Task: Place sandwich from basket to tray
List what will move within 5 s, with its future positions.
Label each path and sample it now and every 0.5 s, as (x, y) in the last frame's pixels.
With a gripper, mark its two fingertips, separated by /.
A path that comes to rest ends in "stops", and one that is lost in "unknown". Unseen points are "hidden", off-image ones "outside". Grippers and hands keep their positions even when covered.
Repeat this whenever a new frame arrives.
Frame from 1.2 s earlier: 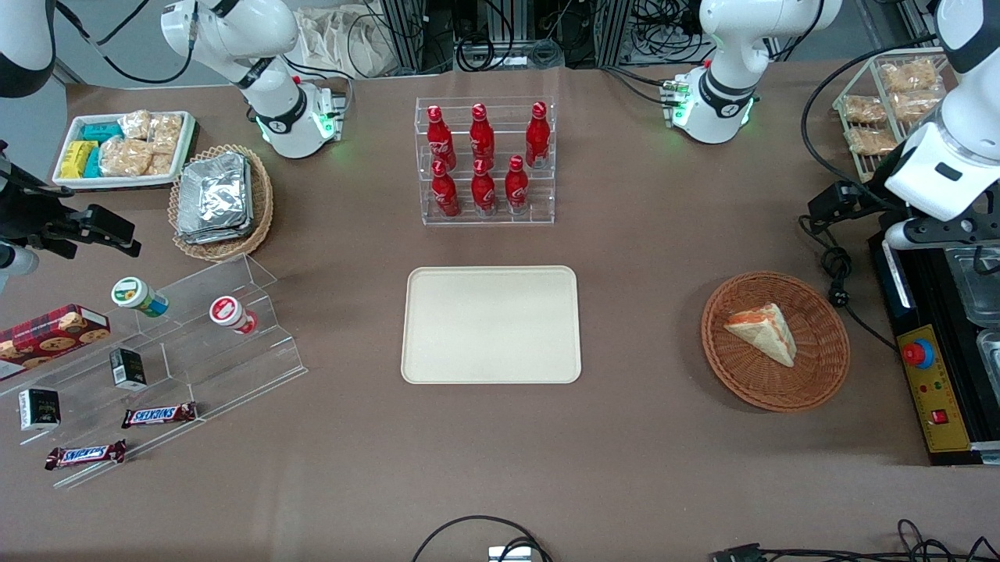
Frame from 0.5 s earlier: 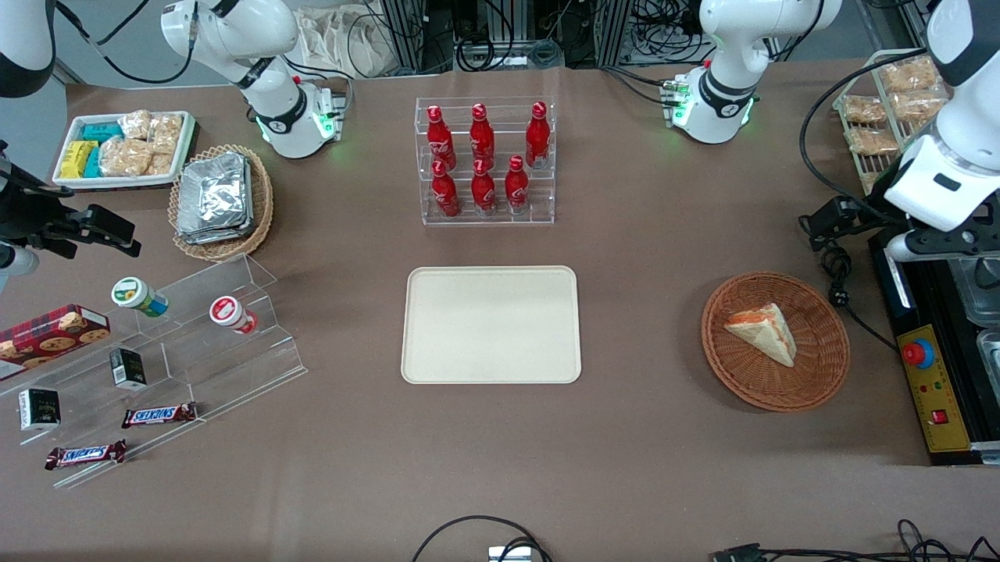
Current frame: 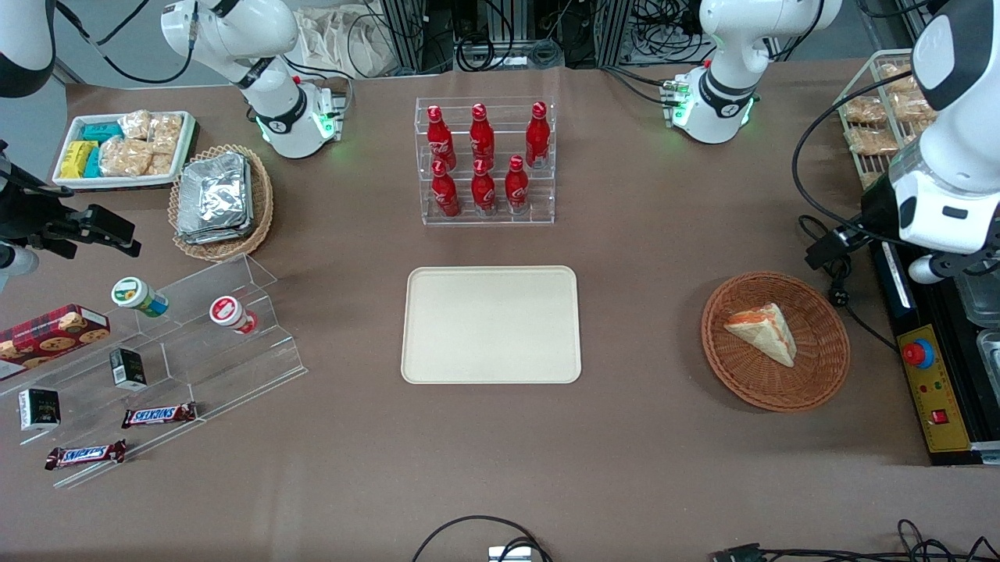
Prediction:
triangular sandwich: (764, 333) (764, 333) (764, 333) (764, 333) (764, 333) (764, 333) (764, 334) (776, 330) (792, 324) (751, 311) (668, 292)
gripper: (812, 265)/(859, 237) (798, 298)/(834, 261) (782, 336)/(809, 300) (763, 338)/(783, 301) (758, 337)/(778, 301) (754, 340)/(773, 305) (754, 338)/(768, 312) (759, 330)/(764, 322) (785, 312)/(792, 308) (777, 287)/(787, 287) (671, 255)/(681, 257)

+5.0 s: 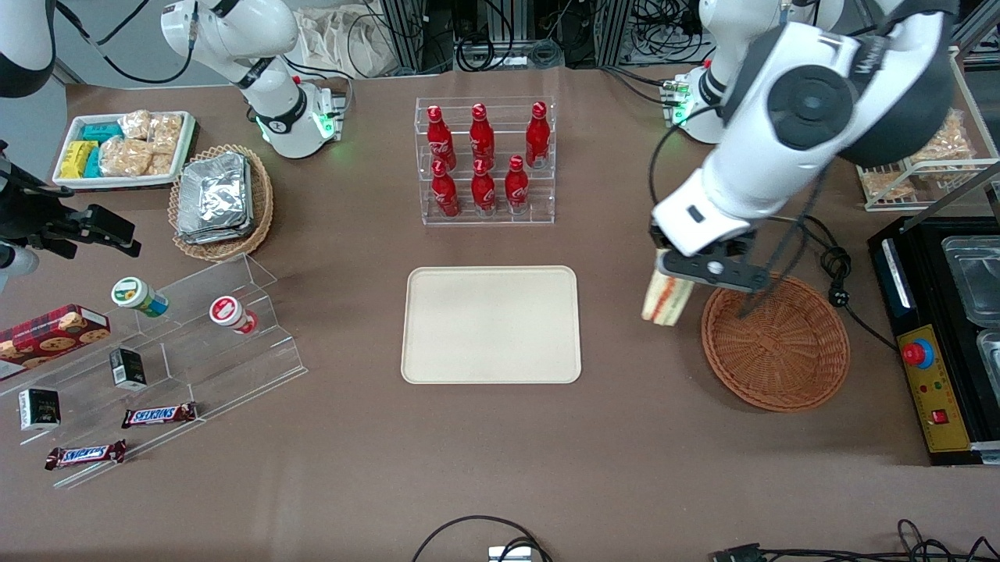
triangular sandwich: (669, 292) (596, 306) (557, 326) (548, 334) stops
gripper: (673, 256)/(683, 258) (596, 271)/(605, 271) (558, 298)/(566, 298) (547, 311)/(555, 311) (551, 320)/(559, 320) (549, 322)/(556, 321) (537, 323)/(564, 322) (528, 325)/(570, 323) (546, 329)/(594, 325) (712, 308)/(769, 306) (804, 261)/(867, 259)

